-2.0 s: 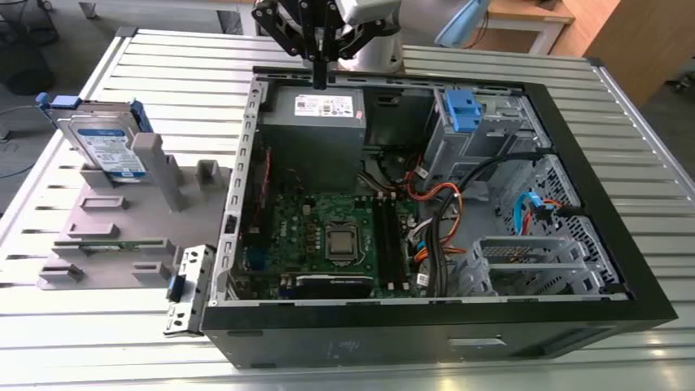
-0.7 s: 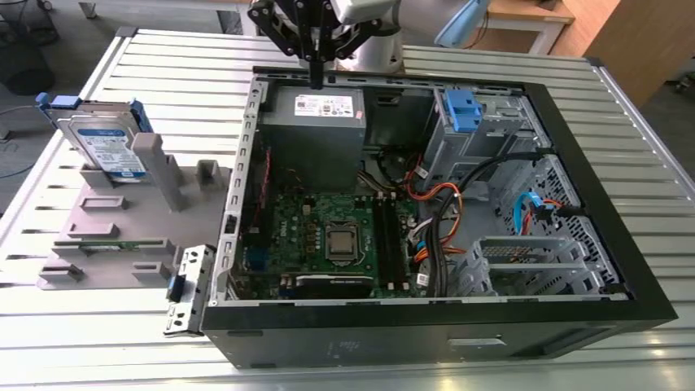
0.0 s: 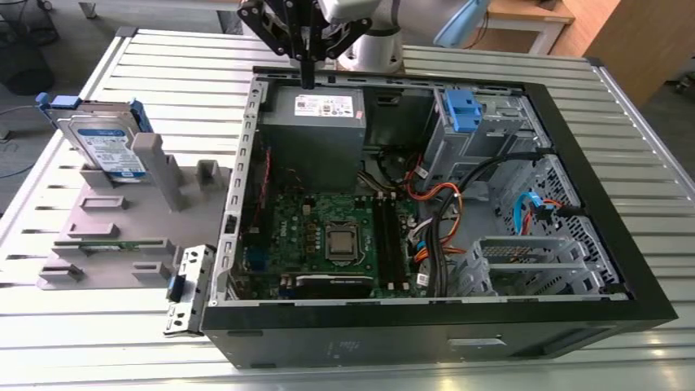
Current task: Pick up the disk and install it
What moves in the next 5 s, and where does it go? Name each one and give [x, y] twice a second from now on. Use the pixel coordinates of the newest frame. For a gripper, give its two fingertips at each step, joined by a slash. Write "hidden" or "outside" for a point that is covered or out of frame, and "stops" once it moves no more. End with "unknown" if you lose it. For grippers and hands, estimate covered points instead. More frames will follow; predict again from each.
gripper: [311, 84]/[310, 83] [303, 83]/[302, 83] [294, 83]/[293, 83] [284, 83]/[283, 83] [275, 83]/[274, 83] [272, 83]/[272, 83] [272, 83]/[271, 83] [272, 83]/[271, 83] [269, 83]/[269, 83] [265, 83]/[265, 83] [260, 84]/[260, 84]

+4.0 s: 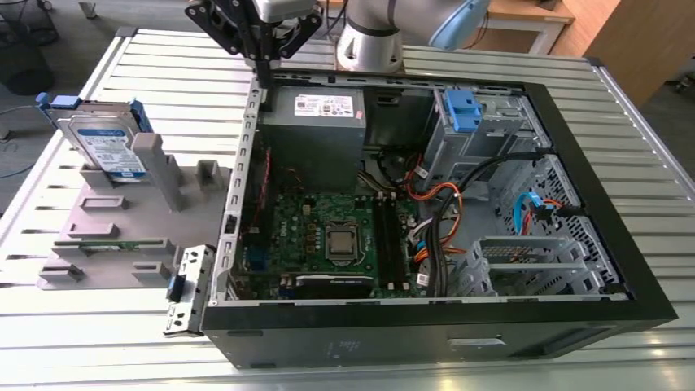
gripper: [269, 83]/[269, 83] [265, 83]/[265, 83] [260, 84]/[260, 84] [255, 84]/[254, 84] [249, 84]/[248, 84] [244, 84]/[243, 84] [240, 84]/[239, 84] [235, 84]/[235, 84] [231, 84]/[231, 84] [227, 84]/[226, 84] [222, 85]/[221, 85]

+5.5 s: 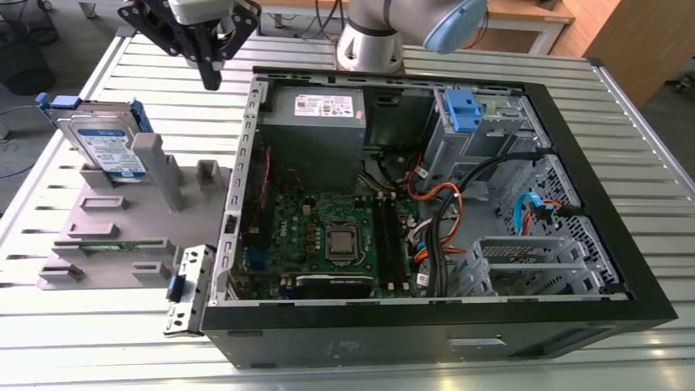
gripper: [216, 85]/[216, 85] [212, 85]/[212, 85] [208, 85]/[208, 85] [204, 85]/[203, 85] [200, 86]/[199, 86] [195, 86]/[194, 86] [189, 86]/[189, 86] [182, 86]/[182, 86] [173, 87]/[172, 87] [163, 87]/[163, 87] [154, 87]/[153, 87]

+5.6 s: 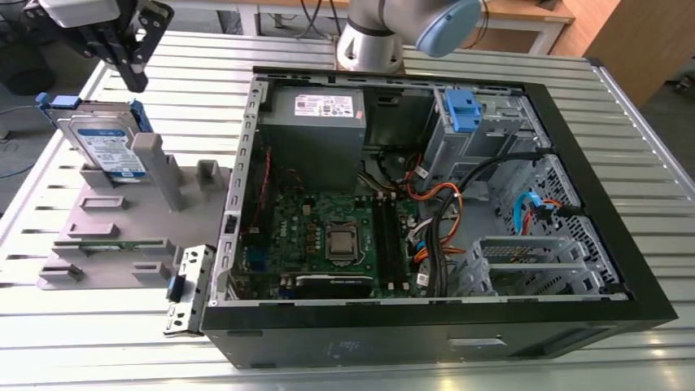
gripper: [143, 88]/[142, 88] [134, 88]/[133, 88] [125, 88]/[124, 88] [115, 88]/[115, 88] [105, 88]/[105, 88] [96, 88]/[95, 88] [87, 88]/[87, 88] [79, 88]/[79, 88] [73, 88]/[72, 88] [66, 88]/[66, 88] [61, 88]/[60, 88]

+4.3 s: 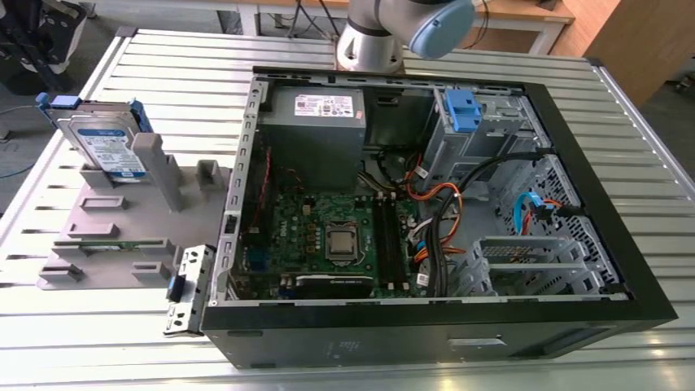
gripper: [69, 88]/[68, 88] [63, 88]/[62, 88] [57, 88]/[57, 88] [51, 88]/[51, 88] [46, 88]/[45, 88] [40, 88]/[39, 88] [34, 88]/[33, 88] [34, 87]/[33, 87] [37, 87]/[36, 87] [45, 88]/[45, 88] [60, 89]/[59, 89]

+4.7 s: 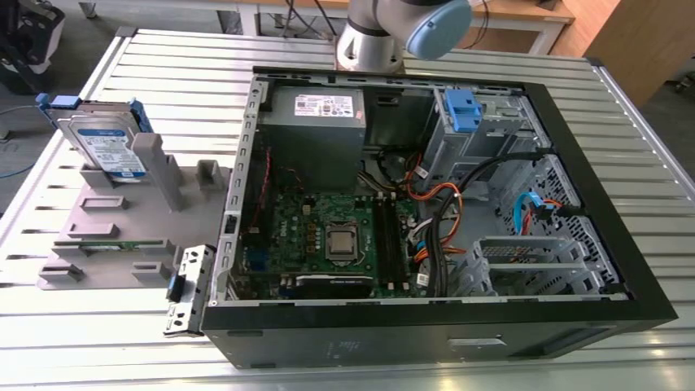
gripper: [51, 88]/[50, 88] [65, 90]/[65, 90] [78, 92]/[77, 92] stops

